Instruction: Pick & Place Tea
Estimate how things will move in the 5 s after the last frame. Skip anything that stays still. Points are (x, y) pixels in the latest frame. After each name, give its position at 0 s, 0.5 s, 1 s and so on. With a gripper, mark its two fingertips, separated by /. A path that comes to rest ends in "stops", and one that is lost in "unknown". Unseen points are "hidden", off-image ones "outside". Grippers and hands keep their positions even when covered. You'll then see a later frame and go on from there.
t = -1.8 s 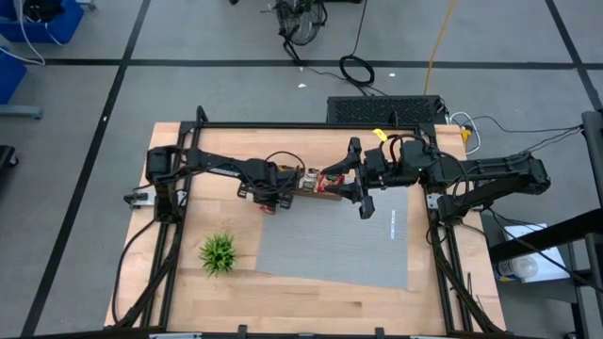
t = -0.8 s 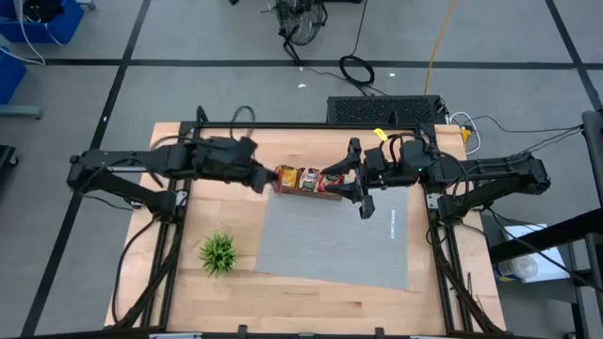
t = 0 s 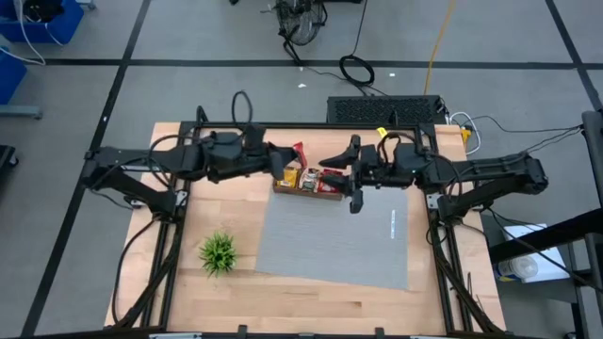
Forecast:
red tea packet: (300, 155) (309, 142) (314, 144) (319, 145) (322, 147) (328, 151) (331, 157) (331, 168) (330, 176) (329, 180) (327, 181)
robot's left gripper: (300, 147)/(301, 148) (309, 133)/(310, 134) (317, 135)/(319, 136) (318, 139)/(319, 140) (318, 143)/(324, 146) (295, 134)/(307, 143) (294, 134)/(305, 143) (297, 139)/(308, 149) stops
robot's right gripper: (322, 170)/(323, 158) (322, 157)/(326, 145) (324, 150)/(330, 138) (326, 146)/(328, 143) (326, 148)/(326, 148) (341, 147)/(341, 147) (337, 150)/(337, 150) (333, 162)/(333, 162) (332, 170)/(332, 170) (332, 178)/(332, 178) (331, 179)/(331, 179)

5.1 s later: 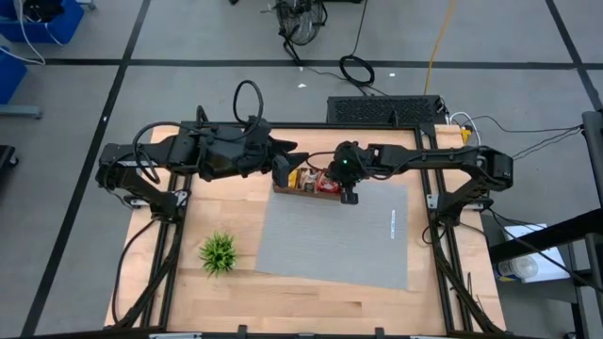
robot's left gripper: (299, 142)/(310, 152) (300, 145)/(310, 154) (301, 146)/(311, 156) (302, 148)/(311, 158) (302, 149)/(311, 160) (303, 150)/(311, 160) (302, 149)/(311, 160) (268, 133)/(276, 149) (223, 137)/(229, 157) (216, 152)/(219, 170) (218, 159)/(225, 172)
robot's right gripper: (330, 178)/(330, 178) (330, 182)/(330, 181) (332, 175)/(332, 174) (335, 176)/(335, 173) (335, 177)/(335, 171) (338, 169)/(339, 163) (343, 163)/(344, 157) (349, 172)/(350, 165) (391, 181)/(388, 173) (402, 197)/(398, 189) (395, 191)/(393, 185)

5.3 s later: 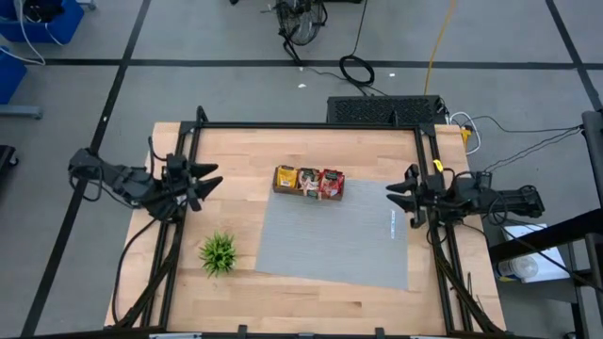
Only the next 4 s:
robot's right gripper: (390, 190)/(390, 184) (383, 187)/(384, 181) (380, 190)/(381, 184) stops

